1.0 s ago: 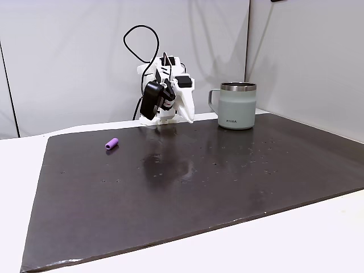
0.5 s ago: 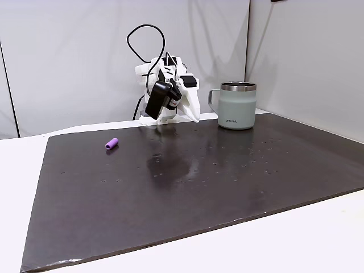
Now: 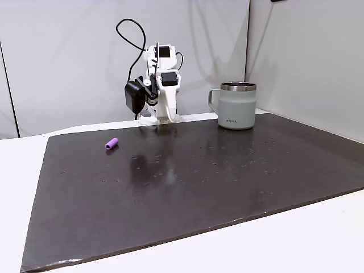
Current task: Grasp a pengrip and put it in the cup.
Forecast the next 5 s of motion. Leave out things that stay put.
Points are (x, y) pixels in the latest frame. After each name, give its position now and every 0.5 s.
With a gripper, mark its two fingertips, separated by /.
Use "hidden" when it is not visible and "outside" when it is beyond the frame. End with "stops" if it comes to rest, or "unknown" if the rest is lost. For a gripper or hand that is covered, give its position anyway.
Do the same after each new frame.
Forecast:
purple pen grip: (112, 144) (112, 144) (112, 144) (112, 144) (112, 144) (112, 144) (111, 144) (119, 144) (186, 98) (230, 78) (239, 77)
white robot gripper: (171, 121)/(173, 122) (144, 124)/(146, 125) (126, 126)/(127, 127) (117, 130)/(123, 131) (111, 135)/(124, 136) (104, 142)/(123, 143) (106, 146)/(118, 146) (116, 144)/(124, 144) (182, 101)/(191, 99) (226, 80)/(234, 79) (235, 80)/(243, 79)

